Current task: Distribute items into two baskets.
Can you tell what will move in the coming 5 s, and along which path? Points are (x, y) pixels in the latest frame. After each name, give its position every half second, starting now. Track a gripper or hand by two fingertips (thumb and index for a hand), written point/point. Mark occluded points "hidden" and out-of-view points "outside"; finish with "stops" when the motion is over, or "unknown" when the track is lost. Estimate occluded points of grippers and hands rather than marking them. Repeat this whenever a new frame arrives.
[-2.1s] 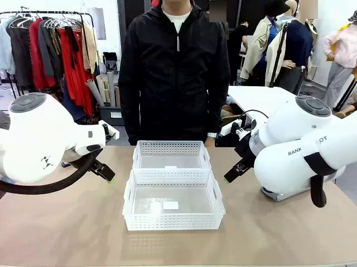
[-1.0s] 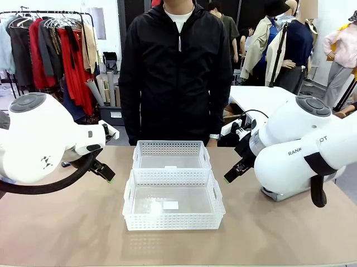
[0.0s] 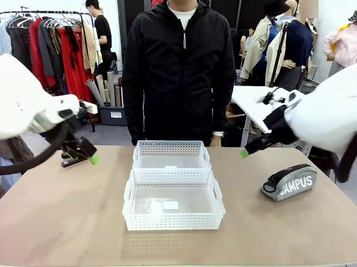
hand on the right: (210, 151)/(213, 159) (212, 150)/(214, 158) (212, 149)/(214, 156) (209, 147)/(212, 152) (236, 135)/(242, 145) (250, 137)/(271, 147) (253, 140)/(276, 150) (255, 142)/(278, 153) (255, 144)/(278, 155) (253, 144)/(276, 154) (252, 143)/(275, 154)
robot's left gripper: (96, 162)/(77, 156) (59, 148)/(43, 147) (29, 127)/(13, 129) (15, 125)/(0, 128) stops
robot's right gripper: (261, 148)/(243, 155) (292, 151)/(277, 155) (332, 138)/(320, 141) outside/(355, 133) outside stops

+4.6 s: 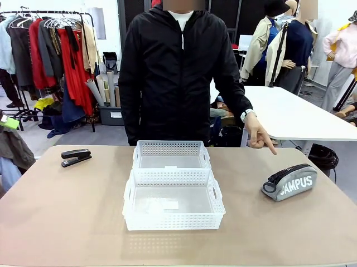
hand on the right: (253, 144)/(276, 154) (251, 143)/(275, 154) (251, 143)/(274, 154) (250, 143)/(274, 153) (250, 143)/(274, 153) (251, 143)/(274, 153) (250, 143)/(274, 154) (250, 144)/(274, 154) (251, 144)/(274, 155) (248, 146)/(268, 156) (227, 147)/(237, 156)
robot's right gripper: outside outside (342, 146)/(340, 149) (323, 155)/(328, 163) (309, 154)/(320, 167) (296, 160)/(307, 174) (292, 166)/(304, 181) (294, 173)/(307, 188) stops

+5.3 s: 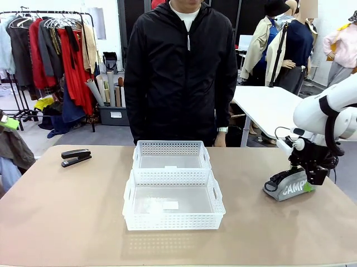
gray CAMPUS pencil case: (291, 184) (291, 184) (294, 184) (296, 184) (296, 184) (298, 159) (303, 136) (307, 133) stops
hand on the left: outside outside outside outside outside outside outside outside outside (187, 120)/(175, 127) (187, 131)/(174, 143)
robot's right gripper: (292, 175)/(305, 190) (290, 177)/(302, 192) (293, 182)/(299, 190) (295, 187)/(296, 188) (295, 185)/(296, 186) (295, 160)/(295, 160) (299, 137)/(300, 138) (305, 136)/(305, 137) stops

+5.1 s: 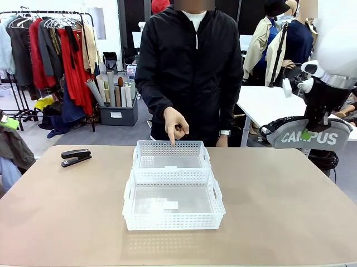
gray CAMPUS pencil case: (308, 133) (308, 133) (308, 133) (307, 133) (300, 132) (287, 132) (276, 132) (266, 131) (254, 132) (247, 136) (239, 138)
hand on the left: (187, 133)/(173, 146) (190, 131)/(176, 142) (188, 133)/(174, 145) (184, 133)/(172, 145) (182, 135)/(171, 147) (182, 135)/(171, 147) (182, 136)/(172, 148) (182, 137)/(171, 149) (181, 137)/(171, 150) (181, 138)/(170, 150) (204, 88)/(194, 80)
robot's right gripper: (304, 137)/(304, 138) (304, 137)/(304, 138) (304, 137)/(304, 138) (304, 137)/(304, 138) (295, 136)/(296, 137) (283, 135)/(283, 136) (273, 133)/(273, 134) (265, 133)/(265, 134) (252, 135)/(252, 135) (245, 139)/(245, 140) (238, 141)/(238, 142)

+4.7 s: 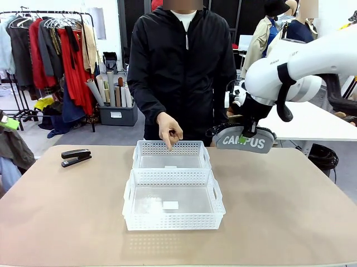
gray CAMPUS pencil case: (243, 137) (237, 139) (268, 135) (287, 134) (289, 135) (289, 135) (289, 135) (289, 135) (289, 135) (289, 136) (290, 145)
hand on the left: (181, 139)/(170, 151) (220, 54)/(210, 33) (226, 57)/(219, 38) (230, 60)/(225, 42) (230, 62)/(224, 45) (226, 66)/(219, 48) (202, 101)/(190, 98) (188, 139)/(173, 152) (187, 146)/(172, 165) (186, 143)/(172, 160) (186, 143)/(172, 161)
hand on the right: (210, 150)/(213, 158) (211, 150)/(213, 158) (215, 151)/(217, 158) (219, 151)/(221, 158) (221, 151)/(223, 159) (219, 152)/(221, 159) (215, 152)/(217, 160) (214, 152)/(216, 159) (217, 151)/(219, 159) (221, 152)/(223, 159) (221, 153)/(224, 160)
robot's right gripper: (242, 141)/(242, 141) (236, 142)/(236, 142) (246, 139)/(246, 140) (287, 137)/(287, 138) (285, 140)/(285, 141) (285, 139)/(285, 139) (285, 139)/(285, 139) (285, 139)/(285, 139) (285, 139)/(285, 139) (285, 139)/(285, 140) (288, 148)/(288, 149)

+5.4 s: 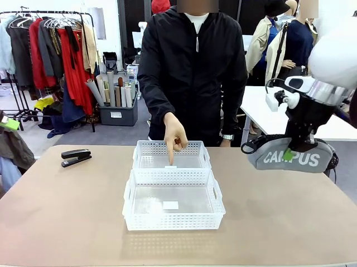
gray CAMPUS pencil case: (291, 154) (273, 165) (254, 172) (233, 175) (214, 177) (193, 179) (182, 182) (179, 188) (179, 193) (179, 197) (178, 200)
hand on the left: (185, 147)/(171, 165) (185, 151)/(172, 169) (184, 150)/(171, 168) (183, 150)/(170, 167) (183, 149)/(169, 166) (181, 147)/(168, 161) (173, 141)/(162, 152) (149, 130)/(141, 132) outside outside outside
hand on the right: (220, 153)/(222, 160) (213, 154)/(215, 161) (217, 154)/(219, 161) (214, 154)/(217, 161) (213, 154)/(215, 161) (213, 153)/(215, 161) (213, 152)/(215, 160) outside outside outside outside
robot's right gripper: (285, 158)/(286, 159) (270, 170)/(271, 171) (250, 177)/(250, 178) (230, 179)/(230, 180) (210, 181)/(210, 182) (190, 184)/(190, 185) (179, 185)/(179, 186) (176, 192)/(176, 193) (176, 199)/(176, 201) (176, 204)/(176, 205) (176, 205)/(176, 206)

